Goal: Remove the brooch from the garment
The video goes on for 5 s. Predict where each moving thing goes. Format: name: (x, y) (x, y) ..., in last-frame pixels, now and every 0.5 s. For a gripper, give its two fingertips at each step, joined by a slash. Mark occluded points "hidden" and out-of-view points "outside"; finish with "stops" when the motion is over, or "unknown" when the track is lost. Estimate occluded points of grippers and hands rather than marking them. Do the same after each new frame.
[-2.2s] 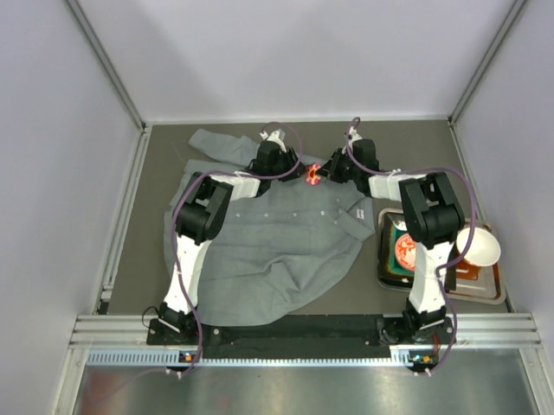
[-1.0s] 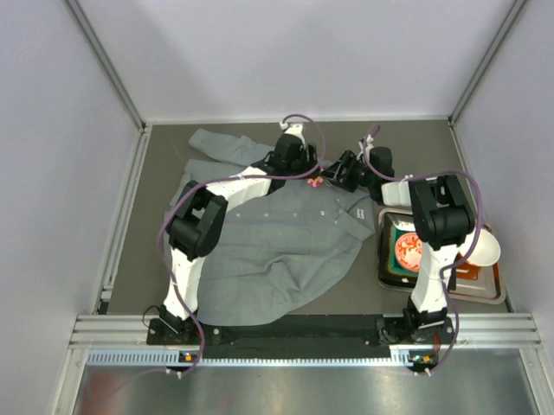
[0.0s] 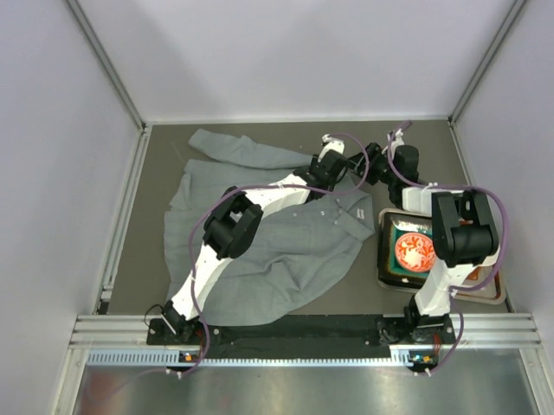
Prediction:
robot's left gripper: (315, 178)/(325, 181) (316, 177)/(320, 179) (316, 180)/(316, 180) (311, 178)/(311, 178) (318, 177)/(318, 177) (311, 173)/(311, 173) (308, 176)/(308, 176) (312, 181)/(312, 181) stops
robot's right gripper: (342, 162)/(352, 168) (336, 165)/(345, 171) (329, 168)/(338, 174) (324, 169)/(332, 176) (323, 170)/(332, 176) (323, 170)/(332, 176) (316, 172)/(322, 177) (320, 179)/(327, 183) (320, 177)/(323, 179) (318, 176)/(321, 178) (316, 175)/(318, 176)

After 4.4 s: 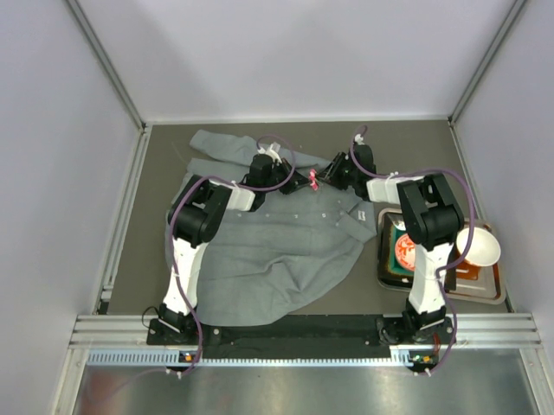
robot's left gripper: (311, 182)/(311, 182) (310, 182)/(310, 182) (310, 182)/(310, 182) (309, 181)/(309, 181) (306, 185)/(306, 185) (307, 186)/(307, 186) (313, 187)/(313, 187) (315, 186)/(318, 185) (306, 175)/(326, 168) (312, 170)/(328, 167) (318, 181)/(324, 180)
robot's right gripper: (318, 176)/(322, 179) (316, 175)/(318, 176) (316, 175)/(317, 175) (317, 174)/(317, 174) (311, 168)/(320, 171) (313, 170)/(321, 172) (314, 175)/(323, 178) (317, 173)/(329, 177) (330, 168)/(342, 172) stops

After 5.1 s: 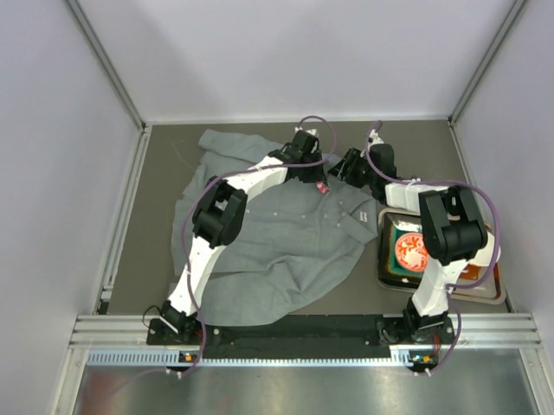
robot's right gripper: (330, 171)/(340, 175) (328, 173)/(337, 177) (326, 173)/(334, 176) (324, 169)/(328, 170) (324, 172)/(327, 173) stops

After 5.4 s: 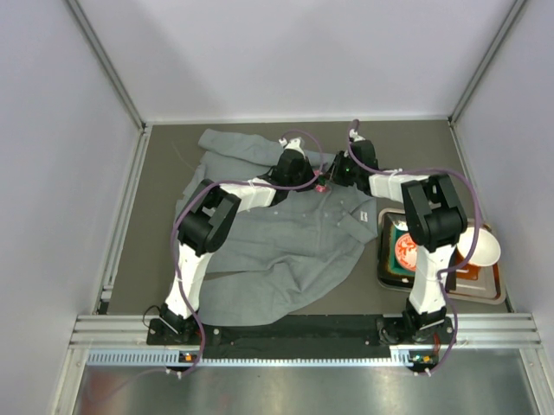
robot's right gripper: (324, 178)/(327, 179) (321, 177)/(324, 178) (320, 177)/(320, 177) (318, 176)/(321, 177) (318, 176)/(321, 176) (318, 176)/(320, 176) (317, 175)/(317, 175) (316, 174)/(320, 175) (316, 173)/(319, 173) (315, 173)/(317, 173) (314, 172)/(314, 172)

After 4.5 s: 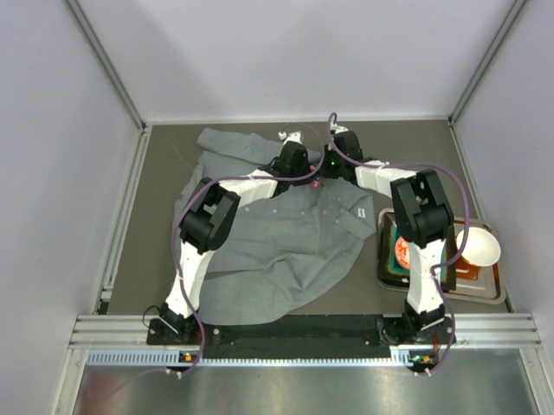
robot's right gripper: (315, 173)/(316, 173) (314, 172)/(314, 172) (315, 172)/(321, 174) (315, 170)/(322, 172) (319, 173)/(323, 175) (325, 172)/(325, 172) (322, 174)/(322, 174) (320, 173)/(320, 173) (318, 172)/(318, 172) (321, 175)/(322, 176) (331, 173)/(333, 174)

